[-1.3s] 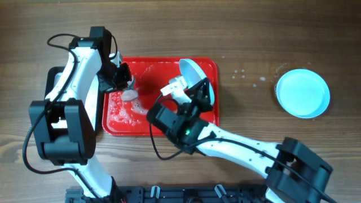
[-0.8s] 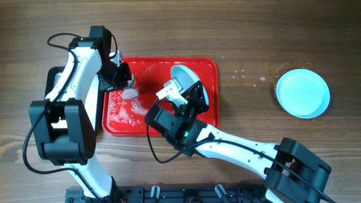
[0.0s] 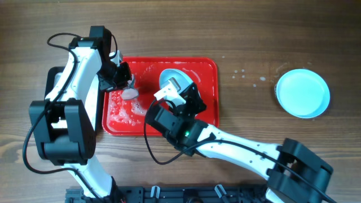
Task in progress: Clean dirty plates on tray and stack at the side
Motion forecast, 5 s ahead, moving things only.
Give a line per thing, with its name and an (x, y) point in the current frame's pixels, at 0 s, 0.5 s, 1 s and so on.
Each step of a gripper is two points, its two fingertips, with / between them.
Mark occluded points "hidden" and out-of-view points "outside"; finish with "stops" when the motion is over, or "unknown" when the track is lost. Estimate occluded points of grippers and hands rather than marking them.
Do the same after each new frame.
light blue plate: (178, 88) (225, 76) (291, 75) (308, 87) (303, 93) stops
pink sponge: (129, 91) (129, 91) (130, 91) (130, 91) (117, 89) (90, 90) (77, 97) (73, 99) stops
robot's left gripper: (129, 88)/(129, 88) (129, 88)/(129, 88) (129, 87)/(129, 87) (129, 87)/(129, 87) (128, 86)/(128, 86) (80, 82)/(80, 82) (61, 94)/(84, 79) (55, 79)/(88, 65) (39, 120)/(79, 108) (40, 129)/(79, 117) (56, 155)/(93, 142)
robot's right gripper: (194, 84)/(195, 84) (254, 72)/(254, 72) (330, 85)/(330, 85) (327, 106)/(327, 106) (321, 99)/(329, 113) (283, 73)/(300, 86) (247, 78)/(267, 86) (264, 76)/(295, 80) (310, 78)/(360, 80) (305, 100)/(356, 101) (278, 130)/(318, 127)

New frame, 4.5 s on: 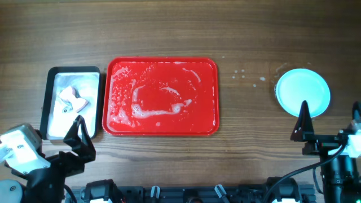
robot's left gripper: (40, 129)/(79, 117) (56, 155)/(93, 142) (58, 160)/(95, 147) (58, 160)/(95, 146) (58, 160)/(95, 146) (58, 160)/(95, 146) (56, 129)/(93, 123) (76, 108)/(108, 106) (88, 109)/(116, 106) stops
robot's right gripper: (305, 100)/(356, 101) (278, 130)/(318, 127) (274, 94)/(315, 88) (259, 101)/(294, 96) (255, 105)/(287, 100) stops

